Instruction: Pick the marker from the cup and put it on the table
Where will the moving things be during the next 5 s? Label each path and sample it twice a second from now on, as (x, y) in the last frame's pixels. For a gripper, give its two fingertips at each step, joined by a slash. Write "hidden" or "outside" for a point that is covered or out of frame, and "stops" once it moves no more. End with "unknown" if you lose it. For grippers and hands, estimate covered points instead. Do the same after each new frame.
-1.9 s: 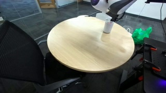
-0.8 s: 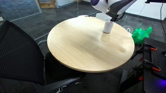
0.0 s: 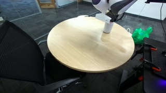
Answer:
gripper: (115, 14)/(107, 12) (114, 16)/(106, 15) (113, 17)/(105, 16) (114, 17)/(105, 16) (114, 18)/(106, 17) (114, 19)/(108, 19) (112, 21)/(107, 20) (111, 21)/(107, 20) stops

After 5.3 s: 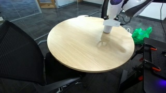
red and white marker: hidden hidden hidden hidden hidden (109, 21) (110, 13) hidden hidden (92, 28) (91, 34)
gripper: (111, 22)/(108, 22) (112, 23)/(108, 22) (111, 23)/(109, 23) (110, 23)/(109, 23) (110, 21)/(108, 21) (112, 15)/(110, 14) (114, 6)/(112, 5) (111, 3)/(109, 2) (103, 8)/(101, 8) (95, 17)/(93, 17) (90, 27)/(88, 28)

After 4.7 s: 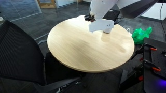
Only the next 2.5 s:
red and white marker: (92, 28) (90, 37) (90, 42) (87, 43) stops
gripper: (93, 20)/(91, 21) (89, 30)/(87, 31) (88, 35)/(87, 36) (88, 35)/(83, 37) (88, 32)/(80, 36) (91, 29)/(81, 33)

